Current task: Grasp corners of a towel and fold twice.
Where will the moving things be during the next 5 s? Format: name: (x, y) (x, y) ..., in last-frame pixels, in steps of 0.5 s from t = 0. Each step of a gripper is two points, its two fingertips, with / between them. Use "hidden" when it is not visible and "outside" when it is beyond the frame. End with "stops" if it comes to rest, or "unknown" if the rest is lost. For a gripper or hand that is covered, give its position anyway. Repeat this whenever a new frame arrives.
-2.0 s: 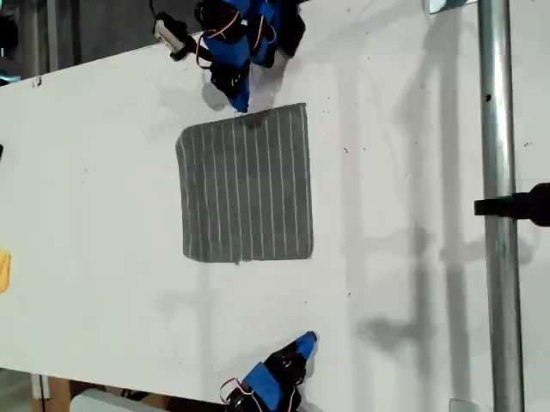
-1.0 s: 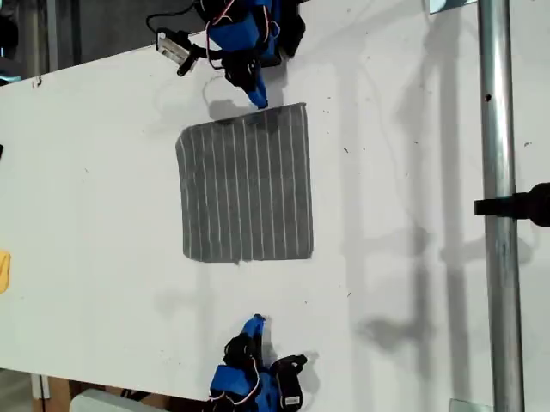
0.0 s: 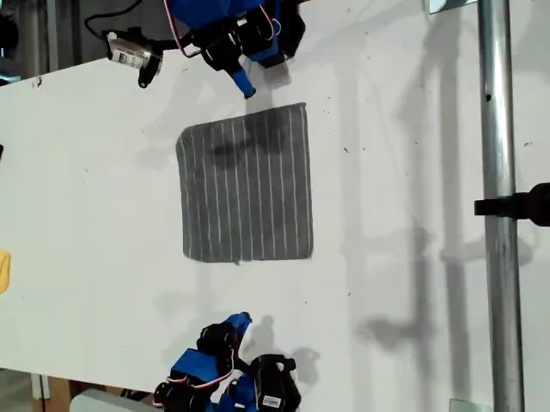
robot's left gripper: (245, 309)/(245, 309) (250, 309)/(250, 309) (259, 309)/(259, 309) (267, 310)/(267, 310) (267, 310)/(267, 310) (267, 309)/(267, 309) (269, 310)/(269, 310) (278, 282)/(273, 294) (290, 252)/(280, 266) (299, 245)/(290, 259) (305, 237)/(305, 238)
robot's right gripper: (246, 82)/(248, 87) (263, 77)/(275, 109) (287, 81)/(300, 113) (285, 91)/(295, 122) (283, 97)/(289, 118) (284, 100)/(287, 111) (287, 109)/(287, 109) stops

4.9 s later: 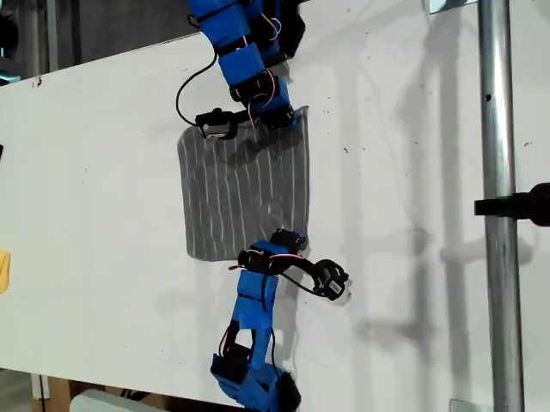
gray striped towel: (246, 188) (259, 190) (279, 203) (280, 204) (253, 200) (228, 202) (236, 202) (240, 206) stops
robot's left gripper: (305, 237)/(303, 240) (309, 239)/(309, 239) (326, 265)/(326, 265) (326, 268)/(325, 269) (254, 260)/(254, 260) (210, 263)/(210, 264) (243, 258)/(243, 259) (249, 266)/(249, 267) (236, 266)/(229, 289) (234, 311)/(233, 322) (285, 319)/(285, 321)
robot's right gripper: (289, 112)/(289, 112) (297, 116)/(297, 116) (330, 133)/(330, 133) (322, 134)/(322, 134) (243, 128)/(243, 128) (197, 129)/(197, 129) (235, 120)/(235, 120) (240, 120)/(240, 120) (239, 120)/(239, 121) (239, 111)/(239, 131) (245, 106)/(240, 136)

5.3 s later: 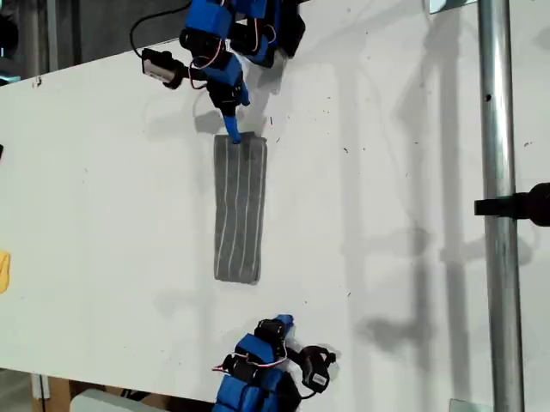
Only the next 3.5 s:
gray striped towel: (240, 206) (240, 206) (240, 206) (242, 195) (238, 199) (238, 209) stops
robot's left gripper: (292, 317)/(292, 318) (295, 311)/(295, 312) (286, 317)/(286, 317) (274, 315)/(274, 315) (272, 315)/(272, 315) (272, 314)/(272, 315) (268, 313)/(267, 316) (267, 314)/(266, 316)
robot's right gripper: (244, 101)/(237, 134) (241, 115)/(233, 147) (238, 146)/(235, 158) (235, 122)/(235, 123) (217, 179)/(217, 180) (198, 215)/(195, 228) (231, 124)/(231, 124) (237, 100)/(235, 102)

